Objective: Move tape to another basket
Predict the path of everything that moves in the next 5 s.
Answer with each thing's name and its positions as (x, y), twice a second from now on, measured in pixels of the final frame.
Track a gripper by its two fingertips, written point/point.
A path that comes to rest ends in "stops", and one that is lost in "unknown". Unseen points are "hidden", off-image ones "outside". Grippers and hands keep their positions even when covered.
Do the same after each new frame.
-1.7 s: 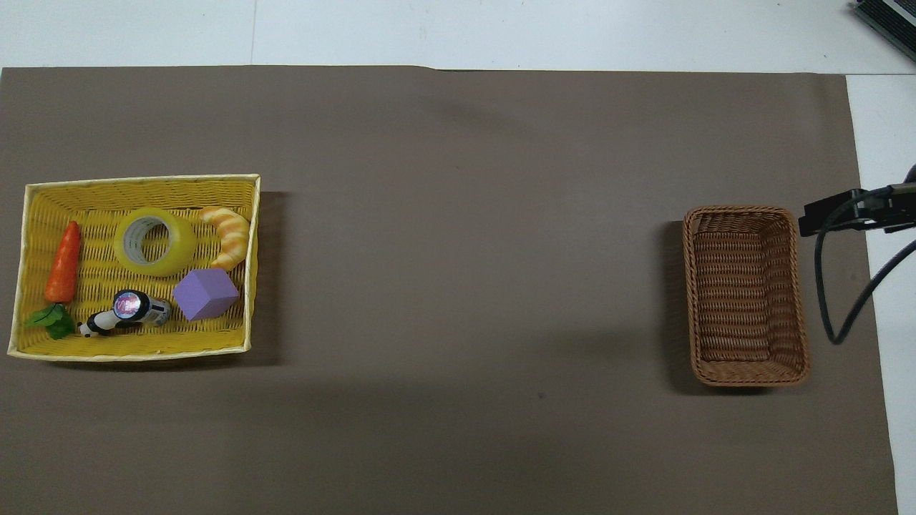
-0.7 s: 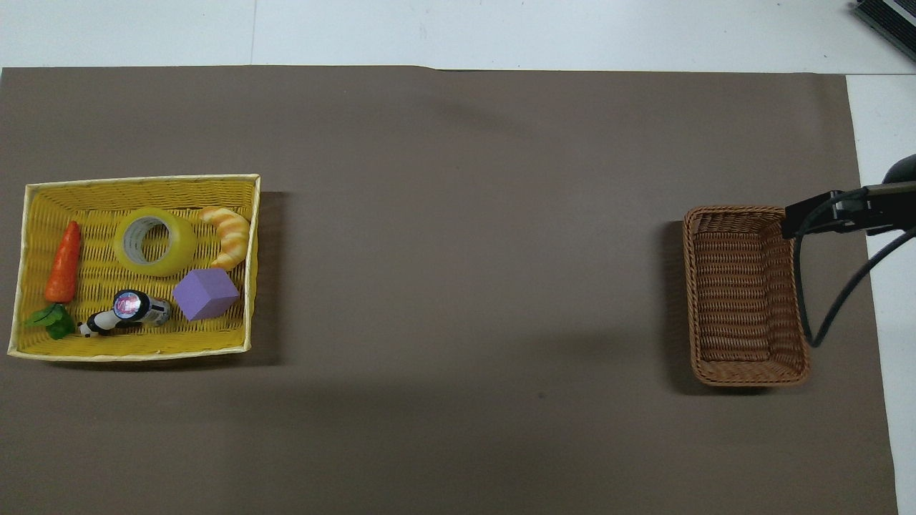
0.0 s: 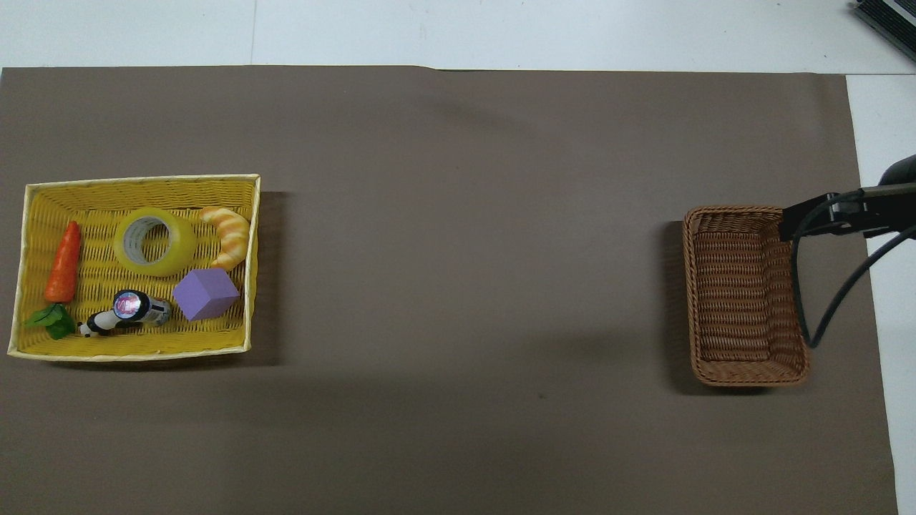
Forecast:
yellow tape roll: (155, 242) (155, 242) (155, 242) (155, 242) (155, 242) (155, 242) (155, 245) (154, 246) (178, 235) (272, 247) (348, 259)
robot's left gripper: outside outside (14, 247)/outside (88, 228)/(20, 219) (123, 224)/(67, 218) (137, 236)/(86, 232) (140, 252)/(111, 249) (128, 240)/(117, 239) (144, 231)/(131, 228) (251, 244)/(238, 242) (325, 256)/(312, 256)
robot's right gripper: (864, 229)/(786, 232) (860, 239)/(783, 242) (857, 243)/(780, 246) (851, 244)/(775, 248) (835, 244)/(761, 249) (810, 252)/(741, 257) (748, 256)/(690, 257) (659, 270)/(610, 270) (575, 270)/(532, 264) (539, 268)/(495, 258) (504, 277)/(461, 267)

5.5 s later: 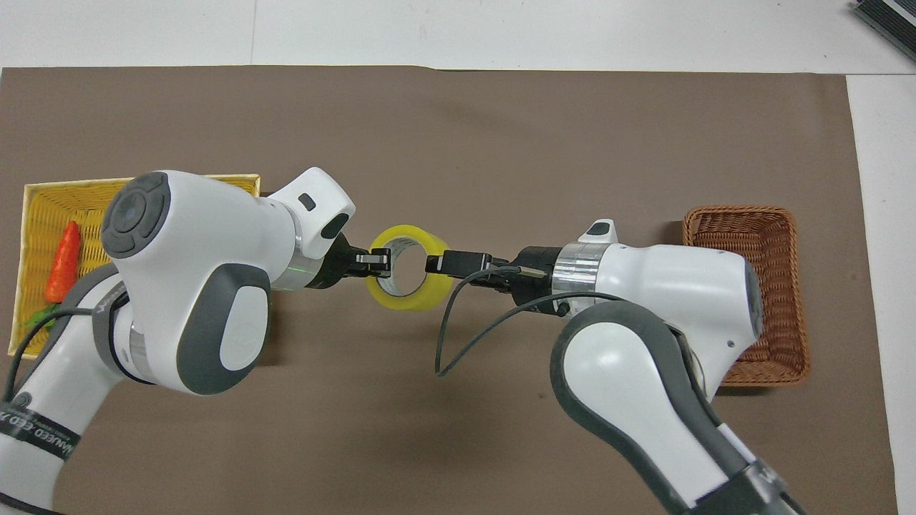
yellow tape roll: (408, 267) (428, 273) (433, 277) (439, 280) (454, 283) (501, 277) (600, 264) (705, 265) (753, 277) (761, 291) (758, 298)
robot's left gripper: (385, 267)/(373, 267) (404, 273)/(391, 274) (409, 276)/(396, 277) (414, 266)/(382, 269) (393, 250)/(353, 255) (282, 236)/(222, 230) (149, 184)/(76, 167) (40, 189)/outside (35, 214)/outside (26, 228)/outside (9, 230)/outside
robot's right gripper: (476, 278)/(436, 265) (465, 284)/(432, 275) (448, 282)/(437, 279) (445, 283)/(445, 283) (457, 285)/(457, 285) (501, 279)/(501, 279) (603, 262)/(603, 262) (715, 261)/(715, 261) (773, 274)/(773, 274) (776, 290)/(776, 290) (770, 300)/(770, 300)

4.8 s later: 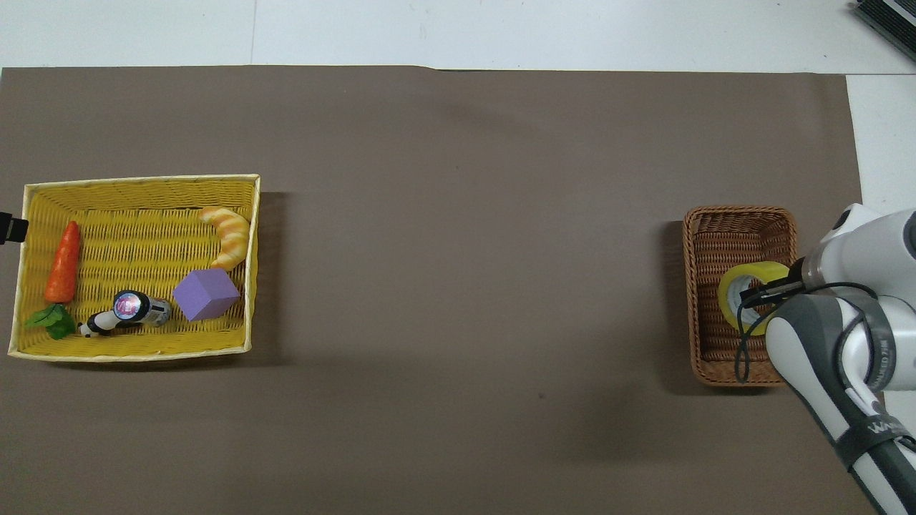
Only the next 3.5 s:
yellow tape roll: (757, 298) (759, 298) (748, 292) (765, 294) (740, 316) (737, 330) stops
robot's right gripper: (776, 294)/(776, 294) (781, 300)/(757, 303) (833, 279)/(767, 282) (850, 277)/(780, 278) (849, 278)/(779, 279) (873, 281)/(799, 279) (870, 257)/(795, 256) (861, 255)/(786, 255)

